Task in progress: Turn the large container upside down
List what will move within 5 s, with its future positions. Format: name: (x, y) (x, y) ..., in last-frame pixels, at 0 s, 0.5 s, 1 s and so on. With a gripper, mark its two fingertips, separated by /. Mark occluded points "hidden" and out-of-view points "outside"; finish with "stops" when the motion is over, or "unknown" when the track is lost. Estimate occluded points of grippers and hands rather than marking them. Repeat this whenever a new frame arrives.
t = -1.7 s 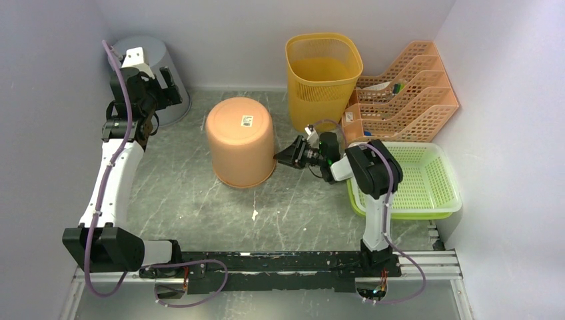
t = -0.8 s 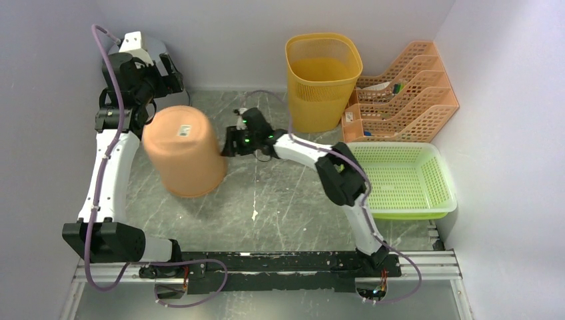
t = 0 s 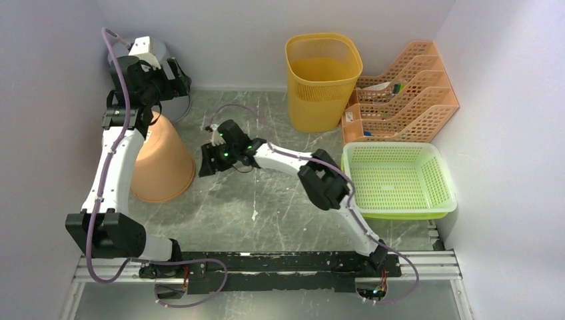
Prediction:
orange bucket: (148, 157) (144, 158) (141, 158) (137, 159) (136, 160) (135, 162) (132, 163) stops
large yellow bin: (322, 81) (322, 81) (322, 81) (322, 82) (321, 83) (272, 104) (221, 129) (215, 139) (219, 134) (220, 123) (230, 118)
robot's left gripper: (164, 83)/(189, 79) (194, 103)/(217, 101) (185, 127)/(208, 123) (179, 126)/(203, 123) (175, 93)/(201, 91) (172, 88)/(198, 87) (166, 82)/(193, 81) (167, 86)/(194, 84) (168, 87)/(195, 86) (167, 82)/(194, 81) (164, 79)/(192, 78)
robot's right gripper: (200, 174)/(210, 170) (259, 107)/(274, 104) (278, 77)/(302, 71) (285, 83)/(307, 76) (290, 80)/(292, 80) (274, 75)/(276, 75) (236, 101)/(237, 101) (249, 128)/(251, 128) (268, 131)/(269, 132) (270, 109)/(269, 110) (262, 111)/(261, 112)

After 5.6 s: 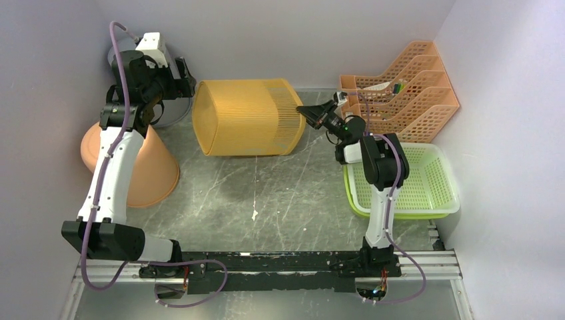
large yellow bin: (249, 118) (264, 113) (237, 110) (229, 109) (249, 112) (250, 111) (235, 110) (213, 103) (220, 101) (235, 101) (239, 99)
robot's left gripper: (167, 81)/(194, 80) (168, 81)/(195, 81) (166, 76)/(194, 75) (163, 69)/(191, 68) (164, 70)/(192, 69) (165, 71)/(193, 70) (165, 71)/(193, 71) (165, 66)/(194, 66) (167, 65)/(196, 66) (169, 66)/(198, 67) (173, 69)/(201, 70)
robot's right gripper: (298, 108)/(297, 109) (303, 104)/(304, 104) (275, 97)/(275, 97) (263, 99)/(262, 100) (291, 98)/(291, 98) (282, 92)/(284, 95) (264, 101)/(265, 101) (245, 88)/(244, 89) (260, 100)/(259, 101) (284, 101)/(282, 103) (284, 101)/(284, 105)

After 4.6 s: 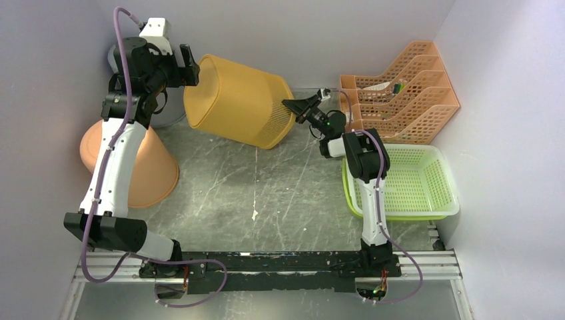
large yellow bin: (238, 101) (239, 99) (244, 97) (266, 94) (254, 94) (214, 103) (198, 108) stops
robot's left gripper: (170, 66)/(199, 67) (174, 70)/(201, 71) (177, 73)/(204, 74) (179, 74)/(206, 75) (180, 63)/(207, 64) (180, 62)/(207, 64) (184, 65)/(210, 67) (194, 72)/(219, 75) (202, 77)/(226, 80) (205, 82)/(229, 85) (206, 84)/(230, 87)
robot's right gripper: (283, 102)/(282, 104) (284, 101)/(285, 104) (297, 98)/(300, 102) (303, 118)/(306, 121) (294, 93)/(298, 95) (242, 117)/(246, 118) (243, 128)/(250, 128) (291, 109)/(317, 106) (333, 149)/(358, 149) (341, 182)/(362, 183) (345, 177)/(360, 178)

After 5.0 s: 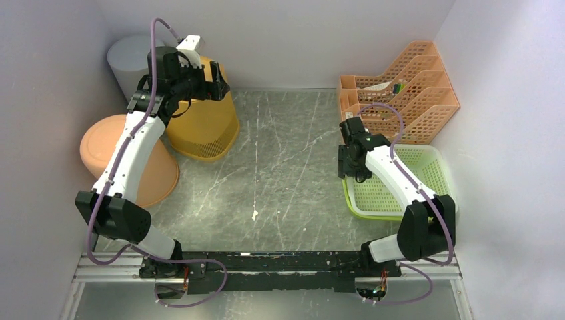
white perforated basket: (400, 180) (401, 180) (393, 171) (370, 148) (344, 114) (306, 96) (280, 99) (278, 119) (282, 130) (284, 138) (286, 146)
robot's left gripper: (206, 84)/(230, 87) (206, 85)/(230, 88) (206, 84)/(229, 87) (204, 83)/(228, 86) (200, 79)/(225, 83) (194, 75)/(220, 79) (190, 74)/(217, 78) (188, 75)/(215, 79) (189, 76)/(216, 80) (191, 79)/(218, 83) (192, 79)/(218, 83)
robot's right gripper: (346, 177)/(360, 178) (348, 176)/(358, 177) (349, 171)/(353, 172) (360, 115)/(365, 116) (344, 91)/(348, 92) (313, 64)/(316, 65) (290, 68)/(292, 70) (301, 88)/(302, 90) (322, 108)/(323, 110) (324, 123)/(326, 126) (324, 118)/(331, 123)

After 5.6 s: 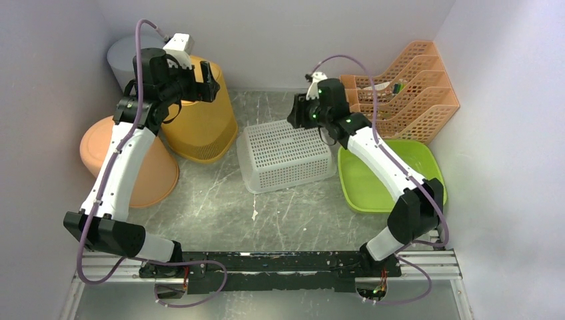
white perforated basket: (287, 155) (287, 152) (286, 148) (289, 129) (295, 106) stops
green tray: (392, 176) (392, 176) (392, 176) (392, 176) (392, 176) (392, 176) (392, 176) (392, 177) (389, 180) (344, 146) (272, 132)
robot's left gripper: (193, 82)/(219, 86) (195, 83)/(221, 86) (195, 83)/(221, 86) (196, 82)/(221, 84) (198, 85)/(223, 87) (200, 85)/(224, 87) (200, 87)/(225, 89) (203, 89)/(227, 91) (200, 87)/(225, 90) (197, 76)/(222, 79) (190, 61)/(217, 64)
robot's right gripper: (289, 118)/(300, 116) (283, 149)/(294, 147) (282, 153)/(294, 152) (279, 126)/(295, 127) (281, 103)/(304, 104) (300, 103)/(325, 101) (327, 136)/(353, 135) (333, 185)/(353, 185) (343, 190)/(344, 190) (312, 135)/(314, 135) (252, 127)/(253, 128)

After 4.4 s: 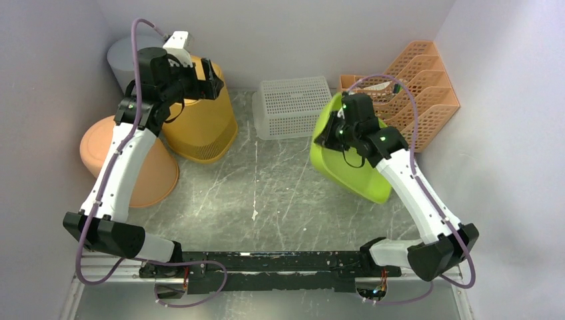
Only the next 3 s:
green tray: (355, 149) (276, 132) (248, 136) (266, 146) (272, 153) (273, 162) (275, 171)
robot's left gripper: (198, 80)/(223, 83) (190, 61)/(217, 64) (187, 58)/(215, 62) (187, 61)/(215, 65) (187, 67)/(215, 70) (189, 71)/(216, 74) (194, 74)/(220, 76)
robot's right gripper: (318, 141)/(320, 142) (257, 128)/(258, 128) (250, 135)/(250, 136) (294, 148)/(294, 149) (313, 177)/(314, 179) (323, 191)/(325, 192) (328, 132)/(352, 141)

